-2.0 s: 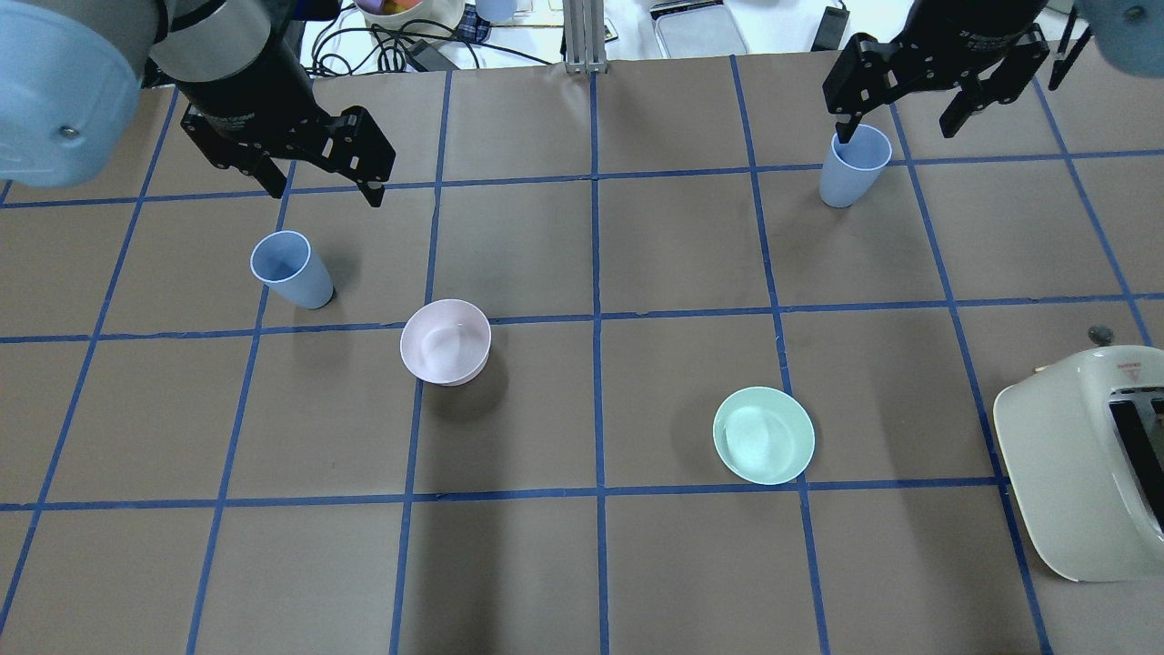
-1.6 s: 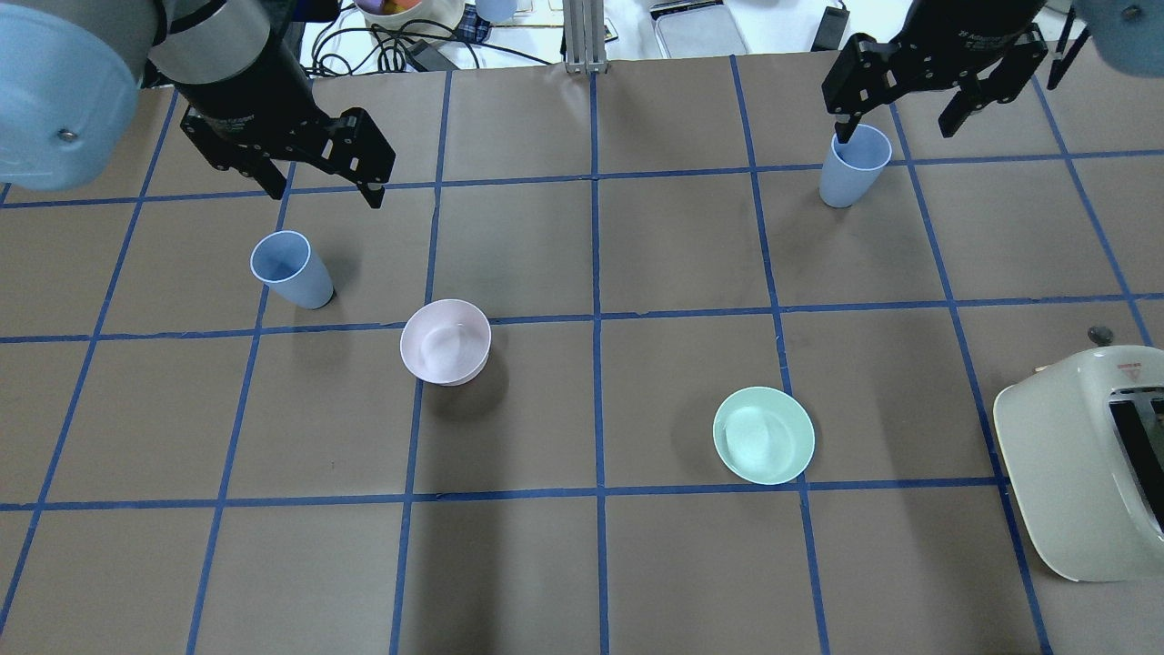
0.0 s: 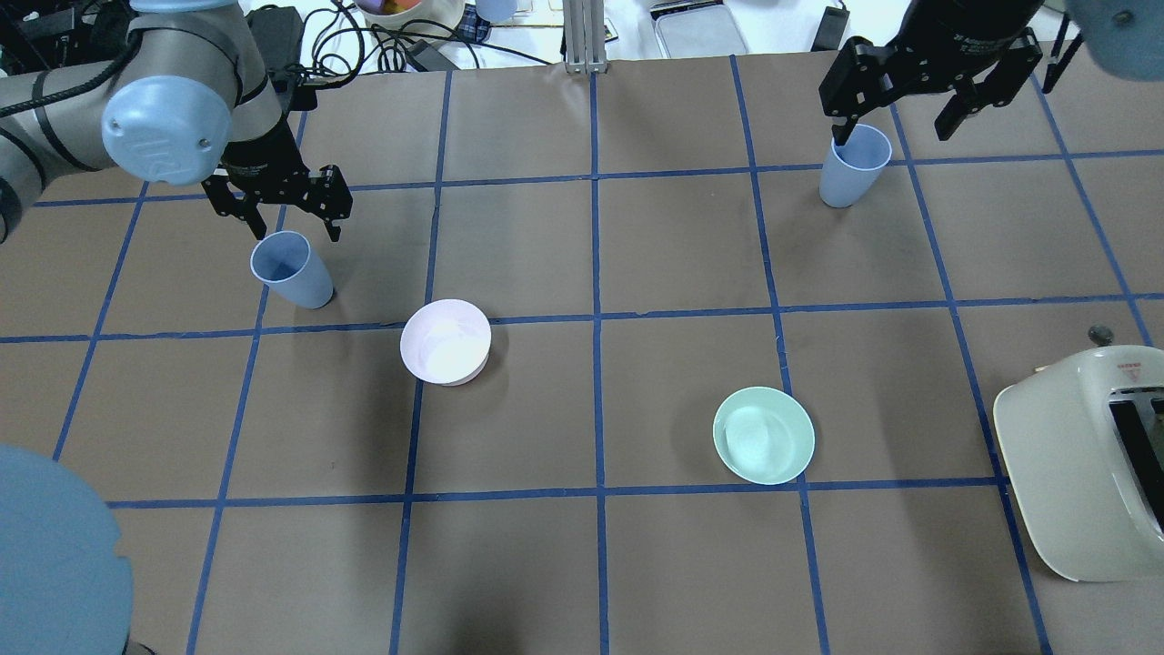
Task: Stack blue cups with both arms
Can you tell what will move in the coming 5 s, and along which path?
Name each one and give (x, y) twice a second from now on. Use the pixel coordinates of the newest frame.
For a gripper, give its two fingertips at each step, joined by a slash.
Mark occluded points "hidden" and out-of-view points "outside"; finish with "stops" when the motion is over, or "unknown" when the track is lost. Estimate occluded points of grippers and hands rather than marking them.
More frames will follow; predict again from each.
blue cup: (291, 269) (291, 269) (291, 269) (311, 228) (407, 226) (579, 312) (589, 393) stops
robot's left gripper: (264, 234)/(333, 235) (283, 257)/(341, 258) (311, 259)/(318, 259) (323, 219)/(326, 219) (474, 201)/(477, 200) (611, 308)/(614, 308) (618, 390)/(622, 389) (578, 348)/(630, 340) (443, 229)/(533, 217) (331, 192)/(418, 184) (295, 202)/(385, 201)
robot's right gripper: (841, 137)/(935, 133) (841, 138)/(936, 133) (841, 138)/(936, 133) (842, 138)/(936, 133) (844, 138)/(939, 134) (846, 139)/(941, 134) (846, 139)/(941, 135) (846, 139)/(941, 135) (869, 140)/(956, 141) (900, 103)/(975, 106) (884, 117)/(948, 120)

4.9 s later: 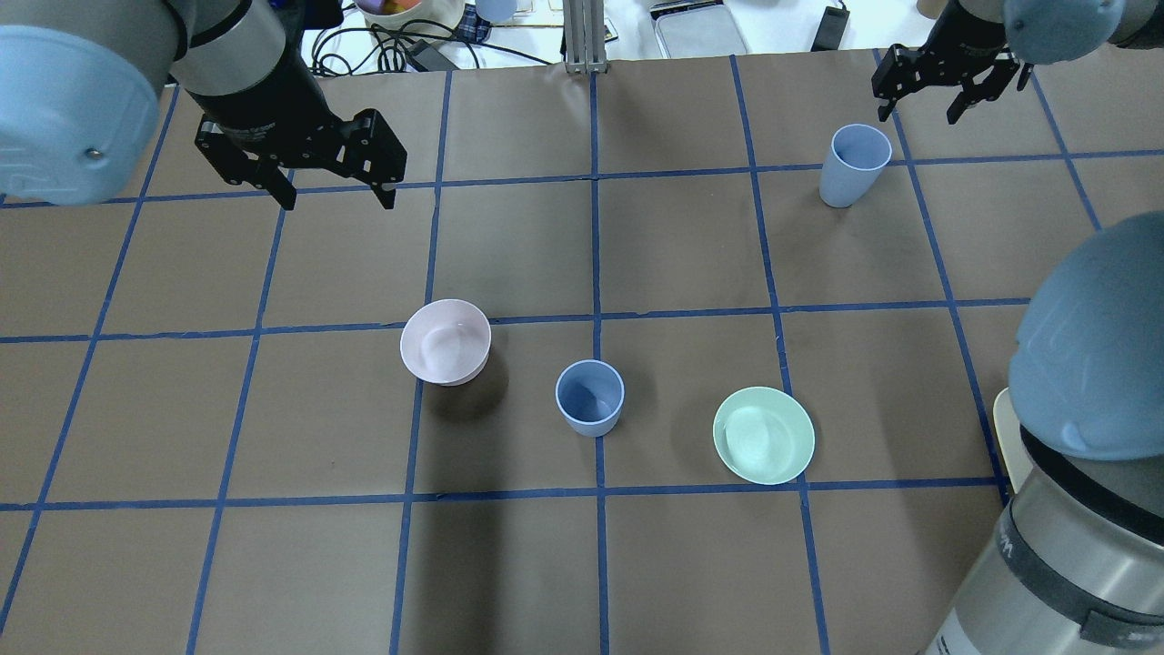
blue cup: (855, 166) (854, 164) (850, 155) (846, 146) (785, 163) (710, 217) (654, 279) (598, 341) (584, 365) (586, 372) (591, 384)
robot's right gripper: (886, 111)/(954, 114) (874, 139)/(932, 142) (878, 156)/(902, 157) (889, 142)/(892, 142) (795, 160)/(798, 160) (685, 263)/(689, 264) (631, 320)/(635, 320) (622, 338)/(626, 338) (620, 355)/(624, 356) (615, 358)/(630, 358) (604, 298)/(681, 298)

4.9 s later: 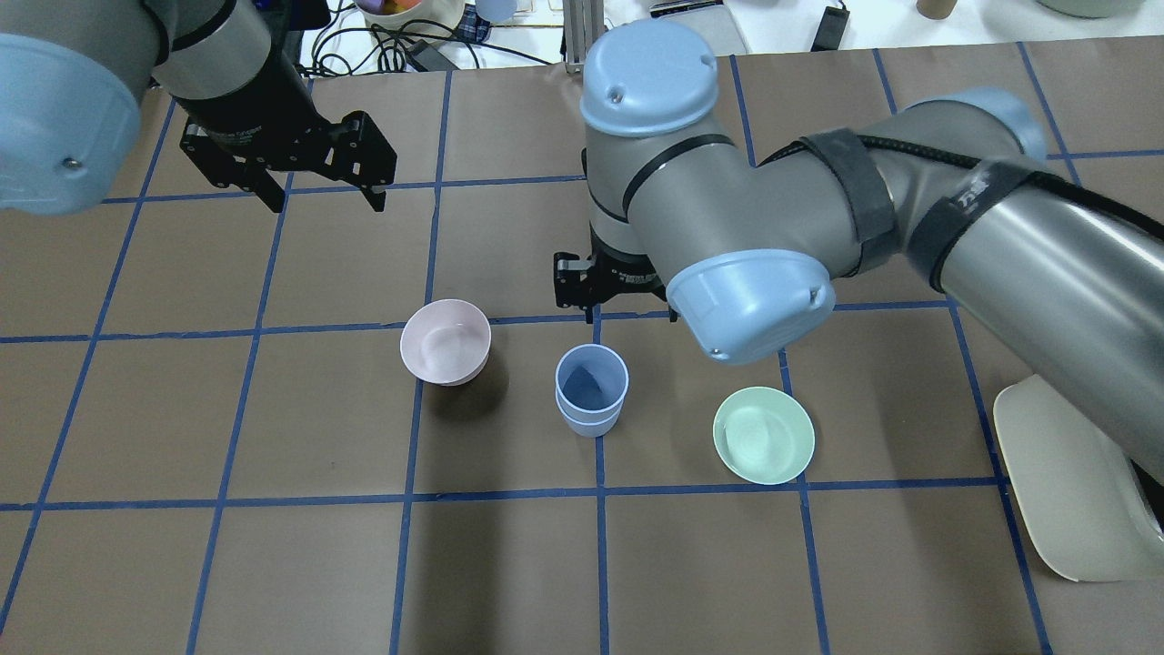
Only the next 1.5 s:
robot's right gripper: (599, 318)/(666, 318) (718, 192)/(806, 189) (801, 116)/(895, 105) (820, 119)/(914, 107)

